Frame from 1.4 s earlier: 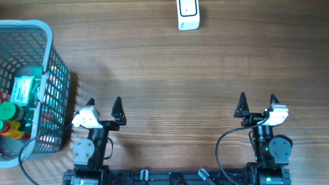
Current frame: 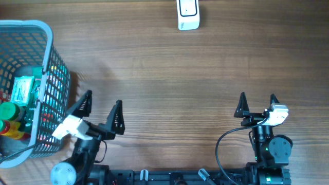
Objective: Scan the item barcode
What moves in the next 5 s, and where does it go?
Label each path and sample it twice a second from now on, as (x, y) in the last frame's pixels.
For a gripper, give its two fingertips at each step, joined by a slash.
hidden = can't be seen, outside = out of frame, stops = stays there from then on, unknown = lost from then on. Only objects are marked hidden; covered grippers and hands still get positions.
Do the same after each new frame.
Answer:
red sauce bottle with yellow label: (13, 129) hidden hidden hidden (13, 129) (12, 129) (25, 105) (51, 62) (103, 44) (153, 68) (159, 78)
robot's left gripper: (90, 90)/(118, 99) (54, 53)/(93, 56) outside/(44, 43) outside outside (4, 137)/(8, 114) (1, 131)/(3, 120) outside (99, 47)/(109, 40) (148, 64)/(159, 67) (156, 69)/(166, 74)

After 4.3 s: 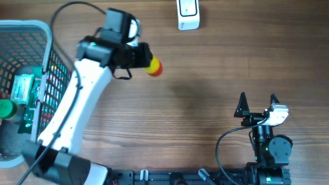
red sauce bottle with yellow label: (150, 64) (157, 75) (162, 79) (159, 79) stops
robot's left gripper: (139, 59)/(151, 58) (150, 67)/(161, 71) (157, 69)/(170, 76) (136, 63)/(159, 73) (70, 55)/(108, 47) outside outside (4, 122)/(8, 96) (1, 119)/(7, 94) outside/(6, 99) outside/(4, 105)

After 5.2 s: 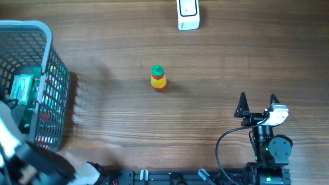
jar with green lid: hidden (32, 49) (168, 65) hidden hidden hidden (187, 85) stops
robot's left gripper: outside (21, 55)/(33, 42) (154, 55)/(171, 59) (184, 76)/(199, 84) (182, 75)/(198, 83) (184, 66)/(203, 75) (92, 40)/(125, 39) outside/(7, 83) (16, 110)/(30, 88) (30, 116)/(44, 99) (40, 108)/(40, 108)

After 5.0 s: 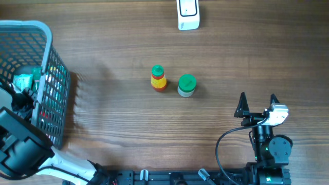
green 3M gloves packet: (34, 100) (5, 75) (28, 59) (75, 72) (110, 79) (137, 85) (144, 92) stops
robot's left gripper: (40, 108)/(40, 108) outside (6, 70)/(6, 69) (65, 82)/(66, 82) (105, 83)/(105, 82) (134, 87)/(134, 87) (117, 88)/(131, 71) (36, 73)/(54, 44) outside (29, 135)/(18, 112) (44, 139)/(34, 122)

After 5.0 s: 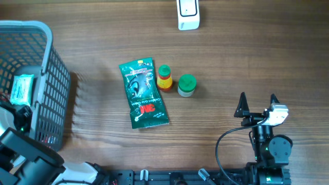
small red and white box: (45, 139) (27, 126) (51, 98) (83, 72) hidden hidden (173, 101) stops
robot's left gripper: (44, 139)/(34, 121) (41, 131)/(41, 130) outside (106, 66)/(106, 66) (159, 95)/(160, 94) (169, 98)/(170, 96) (126, 78)/(139, 62) outside (11, 119)/(10, 95) (20, 113)/(20, 92) (23, 102)/(23, 102)

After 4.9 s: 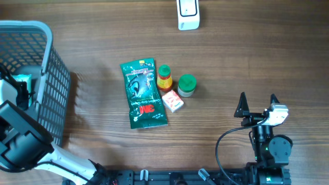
light teal wipes packet: (21, 90) (22, 92) (24, 93) (22, 95) (19, 97) hidden (65, 22) (117, 39) (183, 62) (220, 77) (216, 88)
robot's left gripper: (23, 102)/(23, 102) (4, 101)/(5, 92) (21, 87)/(44, 75) (21, 97)/(43, 88) (21, 98)/(22, 98) outside (46, 39)/(46, 39) (180, 33)/(180, 33) (230, 74)/(230, 74) (216, 80)/(218, 83) (218, 60)/(219, 61)

